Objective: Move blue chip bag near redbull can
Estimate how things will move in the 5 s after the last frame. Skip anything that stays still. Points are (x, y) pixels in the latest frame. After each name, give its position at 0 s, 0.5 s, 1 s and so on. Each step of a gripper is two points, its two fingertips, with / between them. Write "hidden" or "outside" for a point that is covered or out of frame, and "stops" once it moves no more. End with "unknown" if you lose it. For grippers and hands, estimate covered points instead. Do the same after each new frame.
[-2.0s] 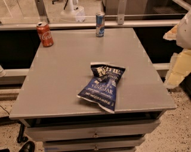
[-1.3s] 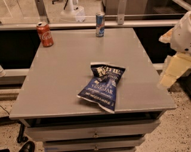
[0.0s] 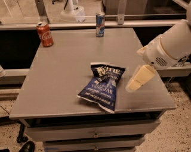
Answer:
blue chip bag: (102, 86) (102, 86) (102, 86) (102, 86) (102, 86) (102, 86) (102, 86) (101, 86) (99, 86) (99, 83) (103, 77)
robot gripper with yellow fingers: (128, 90)/(138, 52) (124, 86)/(130, 65) (124, 80)/(125, 76) (122, 82)/(125, 73) (118, 90)/(129, 64) (116, 91)/(130, 60) (110, 91)/(126, 60) (103, 91)/(119, 64) (102, 89)/(113, 71) (102, 85)/(109, 74) (107, 77)/(111, 70)

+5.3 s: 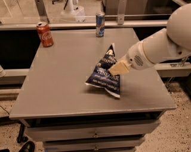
blue chip bag: (106, 73) (114, 64) (112, 58) (106, 55) (100, 51) (89, 47) (91, 43) (99, 40) (106, 36) (113, 33) (115, 31)
robot gripper with yellow fingers: (110, 71)/(112, 68) (117, 62)/(119, 59) (116, 57)/(118, 54) (111, 53)/(112, 50) (104, 48)/(106, 45) (93, 44)/(95, 42) (95, 40)/(97, 38) (102, 37)/(104, 34) (109, 33)/(110, 31) (116, 30)/(117, 28) (118, 28)/(118, 26)

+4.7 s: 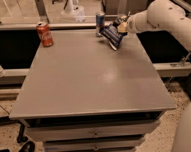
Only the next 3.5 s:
robot gripper with yellow fingers: (118, 29)/(119, 27) (118, 28)/(118, 26) (117, 28)/(118, 26) (111, 30)/(119, 23) (106, 30)/(120, 21) (109, 35)/(123, 23) (111, 39)/(126, 26) (111, 47)/(127, 34)

